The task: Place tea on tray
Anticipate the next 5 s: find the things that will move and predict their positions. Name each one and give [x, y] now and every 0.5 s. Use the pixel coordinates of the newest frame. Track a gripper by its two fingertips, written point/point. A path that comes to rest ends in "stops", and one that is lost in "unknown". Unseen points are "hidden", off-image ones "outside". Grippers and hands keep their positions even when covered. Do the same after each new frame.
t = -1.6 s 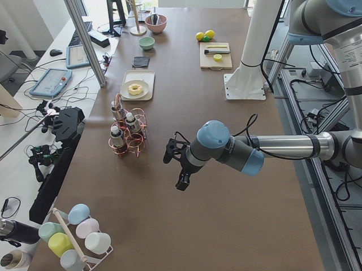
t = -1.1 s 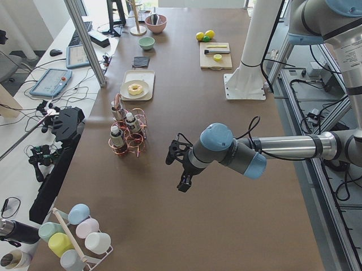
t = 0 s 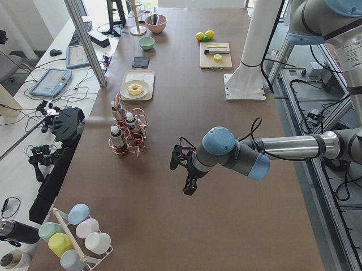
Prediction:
robot's left gripper: [184, 190]/[188, 170] [180, 187]/[183, 168] [181, 187]/[185, 168] [181, 187]/[185, 168] [181, 187]/[185, 168] [181, 187]/[184, 167] [178, 185]/[182, 165] [177, 179]/[182, 160] [165, 156]/[170, 137] [148, 127]/[154, 111] [140, 112]/[145, 98]

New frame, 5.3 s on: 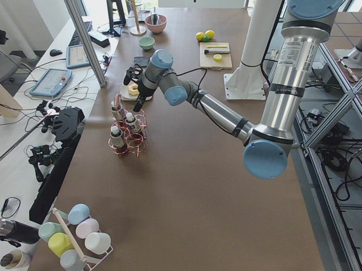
tea bottle with white cap: [134, 127] [134, 127] [134, 127] [134, 127] [134, 127] [134, 127] [134, 127] [134, 126] [135, 118] [135, 109] [144, 98]
robot's left gripper: [135, 111]/[140, 98] [128, 115]/[133, 103] [127, 118]/[132, 107] [127, 120]/[132, 109] [127, 121]/[132, 111] [128, 122]/[131, 112] [129, 122]/[132, 114] [130, 119]/[131, 115] [127, 114]/[129, 110] [126, 102]/[127, 97] [139, 87]/[140, 82]

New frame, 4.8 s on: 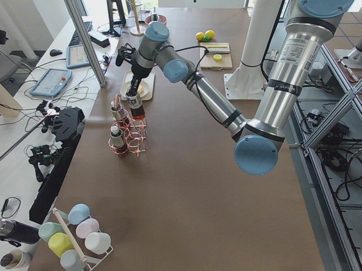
tea bottle with white cap: [135, 105] [153, 89] [172, 74] [177, 70] [179, 70] [179, 72] stops
robot's left gripper: [131, 93]/[133, 88] [152, 80]/[153, 75] [172, 60]/[172, 57] [177, 58]/[176, 55] [178, 65]/[178, 62] [179, 65]/[179, 62] [179, 66]/[180, 59] [180, 64]/[181, 55] [171, 70]/[174, 61] [163, 90]/[168, 80] [152, 121]/[161, 109]
robot's right gripper: [195, 3]/outside [195, 3]/outside [195, 3]/outside [195, 3]/outside [194, 3]/outside [194, 3]/outside [195, 3]/outside [194, 3]/outside [191, 2]/outside [189, 2]/outside [187, 3]/outside

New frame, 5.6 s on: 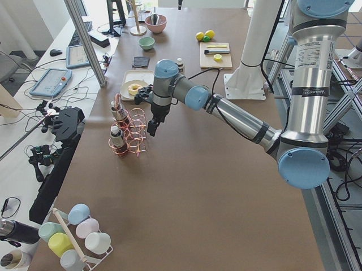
tea bottle with white cap: [180, 75] [180, 75] [180, 75] [180, 75] [180, 75] [180, 75] [178, 73] [173, 68] [152, 58] [144, 59] [139, 62]
robot's right gripper: [180, 10]/[180, 6] [180, 30]/[181, 27] [187, 47]/[187, 42] [187, 58]/[187, 52] [181, 65]/[182, 59] [179, 66]/[179, 60] [179, 65]/[179, 62] [174, 59]/[174, 57] [154, 47]/[154, 44] [132, 46]/[133, 43] [131, 52]/[132, 49]

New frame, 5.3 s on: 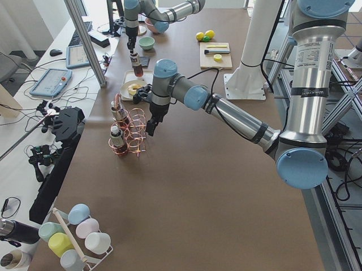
robot's left gripper: [151, 135]/[160, 123] [151, 135]/[159, 123] [150, 135]/[159, 123] [150, 136]/[159, 124] [150, 137]/[159, 124] [150, 137]/[159, 125] [149, 140]/[158, 128] [147, 149]/[157, 135] [151, 155]/[159, 139] [151, 165]/[160, 149] [153, 198]/[162, 178]
robot's right gripper: [132, 55]/[134, 52] [134, 55]/[135, 53] [135, 56]/[136, 53] [135, 56]/[136, 53] [135, 57]/[137, 53] [134, 53]/[137, 46] [143, 42]/[145, 35] [160, 27]/[161, 20] [172, 11]/[172, 5] [179, 3]/outside [180, 0]/outside

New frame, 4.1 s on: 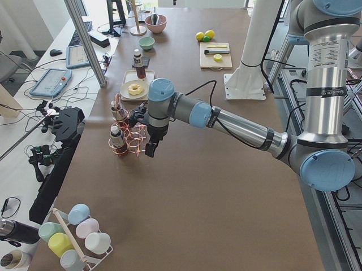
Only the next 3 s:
robot's left gripper: [151, 156]/[160, 140] [151, 171]/[159, 154] [155, 202]/[163, 182] [158, 206]/[164, 184] [162, 208]/[168, 186] [166, 212]/[172, 190] [167, 213]/[173, 191]
robot's right gripper: [174, 8]/[173, 2] [179, 2]/outside stops

